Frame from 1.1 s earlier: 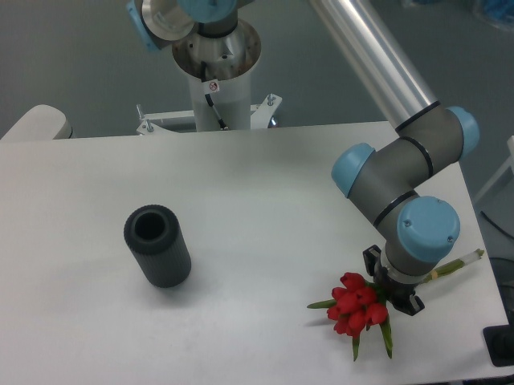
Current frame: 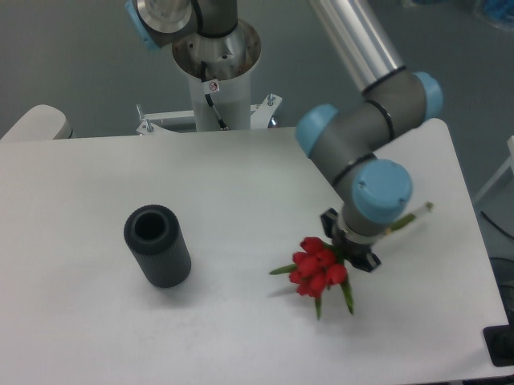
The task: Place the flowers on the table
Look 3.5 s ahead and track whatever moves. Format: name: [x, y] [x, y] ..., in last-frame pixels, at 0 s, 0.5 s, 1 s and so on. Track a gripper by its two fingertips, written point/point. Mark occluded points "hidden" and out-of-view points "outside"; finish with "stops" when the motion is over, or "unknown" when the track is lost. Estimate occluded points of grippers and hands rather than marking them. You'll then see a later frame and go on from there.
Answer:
red tulip bouquet: [341, 257] [297, 244] [274, 250] [277, 263] [287, 278] stops
gripper: [342, 251]/[342, 251] [293, 236]/[293, 236] [278, 246]/[268, 240] [306, 256]/[267, 233] [340, 262]/[303, 232] [385, 291]/[357, 252] [419, 311]/[394, 270] [413, 312]/[388, 271]

